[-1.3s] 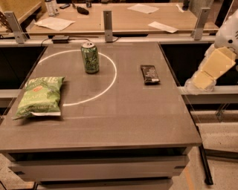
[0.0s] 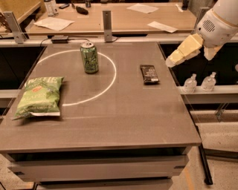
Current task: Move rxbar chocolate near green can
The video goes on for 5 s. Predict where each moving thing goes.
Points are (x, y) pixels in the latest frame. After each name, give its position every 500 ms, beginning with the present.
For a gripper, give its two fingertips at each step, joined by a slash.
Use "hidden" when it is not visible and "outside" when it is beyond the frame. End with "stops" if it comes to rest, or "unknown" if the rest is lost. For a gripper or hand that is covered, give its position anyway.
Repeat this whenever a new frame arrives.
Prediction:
robot gripper with yellow fingers: (168, 65)/(209, 59) (156, 59)/(204, 57) (145, 56)/(197, 59) (137, 56)/(188, 62) (134, 62)/(183, 65) (132, 68)/(180, 68) (132, 69)/(180, 69) (128, 68)/(175, 69) (126, 67)/(172, 69) (128, 67)/(173, 69) (129, 70)/(173, 71)

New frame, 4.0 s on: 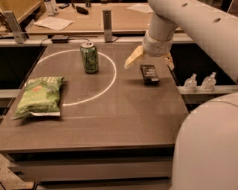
black rxbar chocolate bar: (149, 74) (149, 74) (149, 74) (149, 74) (149, 74) (149, 74) (149, 74) (150, 74) (151, 71) (151, 68) (150, 63)
robot gripper with yellow fingers: (126, 67)/(172, 69) (128, 67)/(173, 69) (129, 70)/(173, 71) (129, 73)/(172, 73) (128, 73)/(171, 73) (131, 74)/(168, 74) (136, 76)/(165, 75) (143, 76)/(160, 75) (145, 74)/(160, 73) (144, 71)/(160, 70) (143, 65)/(158, 66)

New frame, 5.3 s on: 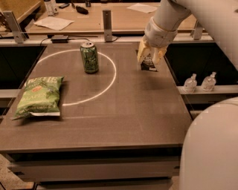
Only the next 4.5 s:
black rxbar chocolate bar: (147, 61) (139, 60) (131, 61) (122, 62) (112, 63) (111, 64) (111, 67) (109, 69) (105, 69) (103, 68)
robot gripper with yellow fingers: (139, 63)/(155, 64) (132, 62)/(147, 65) (125, 60)/(139, 66) (118, 58)/(129, 67) (107, 58)/(117, 68) (107, 59)/(117, 69) (107, 63)/(118, 73) (105, 65)/(114, 75) (101, 63)/(109, 74) (98, 62)/(106, 74)

